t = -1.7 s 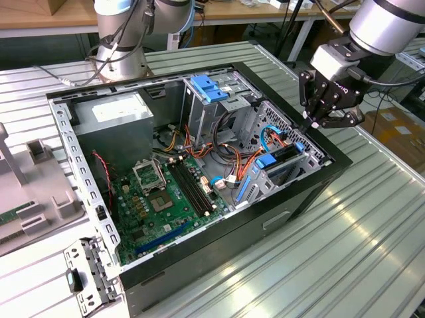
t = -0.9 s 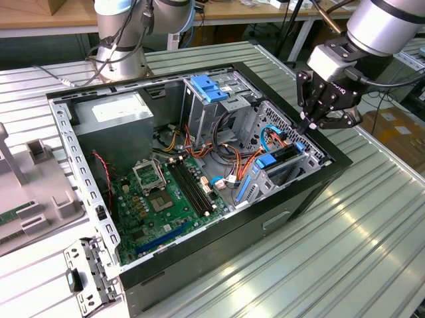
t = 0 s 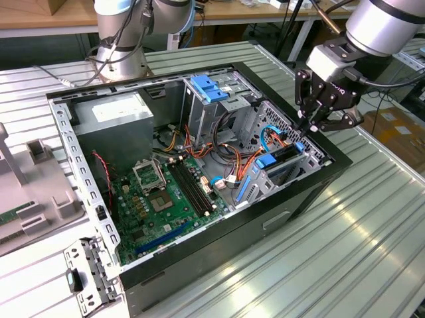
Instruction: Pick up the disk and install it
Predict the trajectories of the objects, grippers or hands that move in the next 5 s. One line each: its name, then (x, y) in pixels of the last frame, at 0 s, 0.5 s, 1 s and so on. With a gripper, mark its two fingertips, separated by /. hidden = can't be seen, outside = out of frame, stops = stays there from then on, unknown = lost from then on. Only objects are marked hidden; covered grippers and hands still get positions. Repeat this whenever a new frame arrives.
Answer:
gripper: (301, 129)/(304, 132) (297, 124)/(309, 137) (297, 124)/(309, 137) (297, 123)/(309, 136) (294, 124)/(306, 136) (288, 125)/(300, 139) (286, 128)/(297, 141) (283, 131)/(295, 144) (283, 131)/(295, 144) (286, 135)/(292, 141) (288, 137)/(290, 140)

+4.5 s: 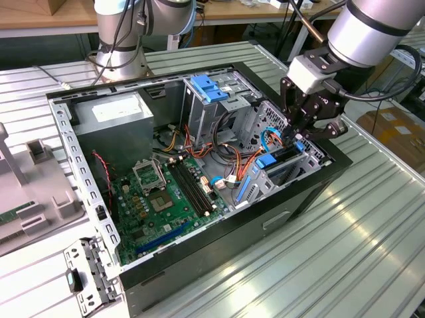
gripper: (286, 135)/(292, 141) (288, 137)/(290, 140) (288, 137)/(290, 140) (289, 138)/(291, 140) (288, 140)/(290, 143) (287, 141)/(289, 144) (286, 143)/(288, 146) stops

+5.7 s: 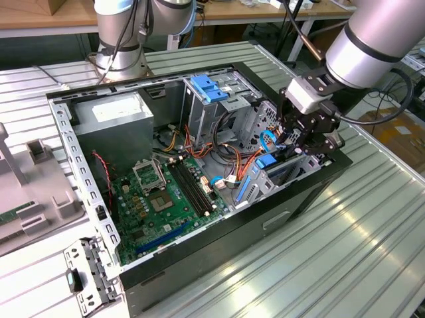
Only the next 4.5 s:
gripper: (282, 142)/(291, 152) (284, 137)/(293, 148) (285, 136)/(294, 147) (287, 142)/(287, 142) (286, 144)/(286, 144) (286, 145)/(286, 145) (286, 146)/(286, 146) (289, 142)/(289, 142) (293, 138)/(293, 138) (295, 135)/(295, 135)

